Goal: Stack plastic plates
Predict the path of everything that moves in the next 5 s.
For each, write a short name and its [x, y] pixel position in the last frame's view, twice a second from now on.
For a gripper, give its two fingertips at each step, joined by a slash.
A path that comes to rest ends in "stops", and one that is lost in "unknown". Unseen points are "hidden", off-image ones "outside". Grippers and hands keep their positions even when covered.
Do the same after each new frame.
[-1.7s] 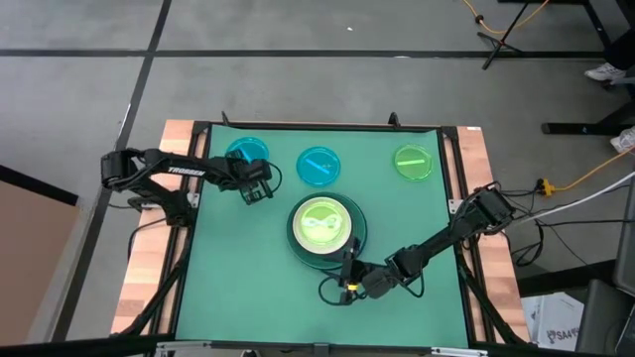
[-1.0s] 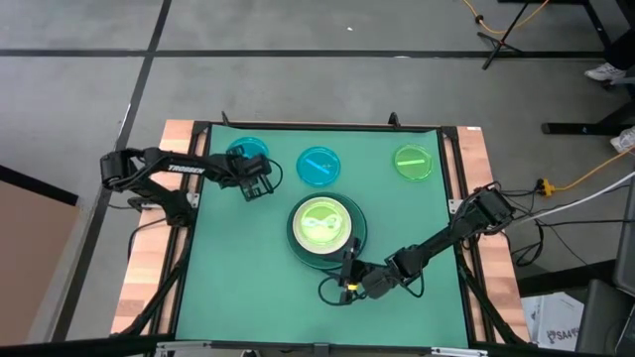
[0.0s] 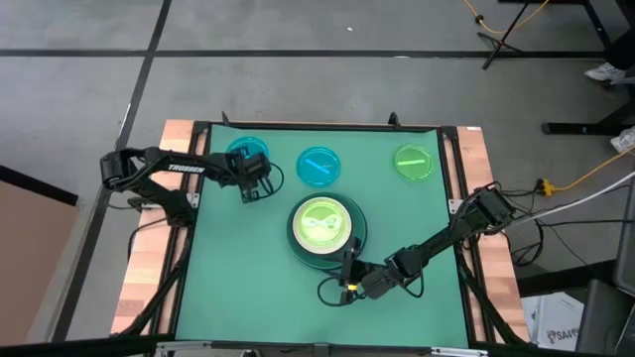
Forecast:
translucent blue plate: [247, 156] [247, 154] [246, 151] [246, 149] [247, 149] [255, 157] [268, 167] [290, 190] [313, 213] [322, 222] [323, 220]
robot's left gripper: [252, 171]/[254, 178] [251, 167]/[253, 174] [248, 163]/[251, 169] [250, 164]/[252, 168] [252, 168]/[252, 168] [259, 173]/[259, 173] [269, 183]/[269, 183] [291, 207]/[291, 207] [310, 238]/[310, 238] [314, 239]/[314, 239] [312, 238]/[310, 245]
robot's right gripper: [322, 269]/[324, 259] [322, 269]/[324, 259] [322, 269]/[324, 259] [322, 269]/[324, 259] [322, 268]/[324, 259] [323, 263]/[326, 253] [333, 261]/[337, 252] [351, 263]/[356, 255] stops

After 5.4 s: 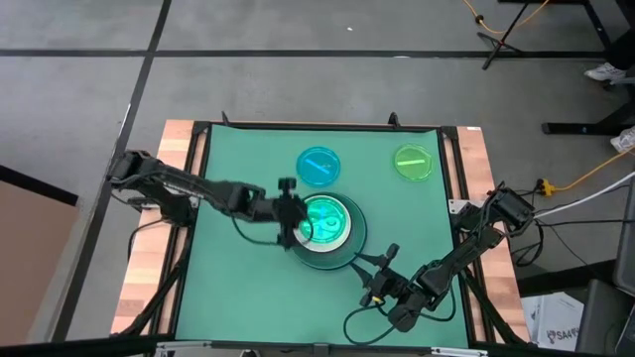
translucent blue plate: [319, 167] [319, 167] [319, 167] [319, 167] [316, 170] [313, 172] [310, 162] [309, 156] [312, 185] [317, 209] [319, 218]
robot's left gripper: [308, 208]/[307, 216] [309, 162]/[311, 168] [296, 152]/[299, 157] [298, 156]/[302, 160] [300, 159]/[302, 162] [302, 159]/[302, 159] [300, 144]/[300, 144] [295, 137]/[295, 137] [305, 165]/[305, 165] [310, 185]/[310, 185] [314, 194]/[314, 194]

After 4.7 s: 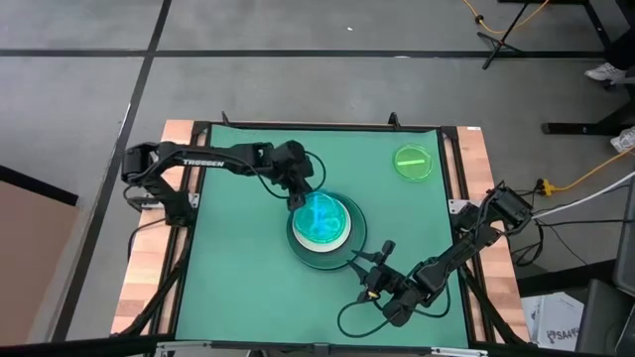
robot's left gripper: [311, 190]/[311, 190] [314, 197]/[314, 197] [313, 192]/[314, 198] [301, 207]/[301, 214] [292, 236]/[290, 243] [291, 232]/[289, 239] stops
robot's right gripper: [348, 259]/[352, 251] [348, 259]/[352, 251] [343, 257]/[347, 248] [359, 236]/[364, 227] [390, 196]/[396, 190] [398, 190]/[404, 184] [394, 180]/[399, 175] [390, 169]/[397, 165] [393, 166]/[399, 163] [395, 166]/[397, 165] [387, 174]/[387, 174]

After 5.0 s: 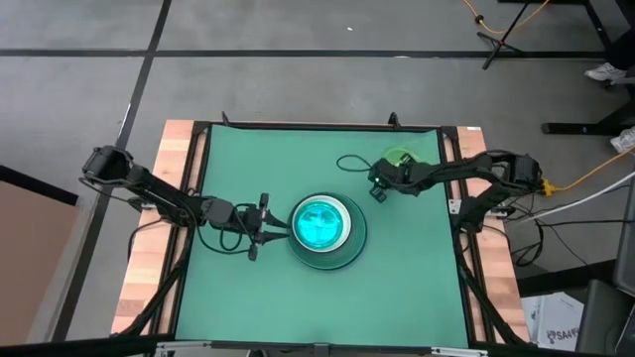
translucent green plate: [401, 164] [372, 176] [348, 195] [336, 208] [324, 221] stops
robot's left gripper: [291, 228]/[290, 235] [291, 228]/[290, 235] [291, 228]/[290, 235] [291, 228]/[290, 235] [291, 228]/[290, 235] [291, 228]/[290, 235] [289, 222]/[288, 228] [275, 204]/[275, 208] [261, 203]/[261, 203] stops
robot's right gripper: [387, 174]/[387, 174] [365, 187]/[365, 187] [346, 211]/[346, 211] [329, 240]/[329, 240] [325, 244]/[325, 244] [325, 243]/[326, 237] [334, 238]/[335, 225] [341, 216]/[341, 206] [363, 203]/[363, 202] [388, 201]/[388, 200] [401, 200]/[401, 198]

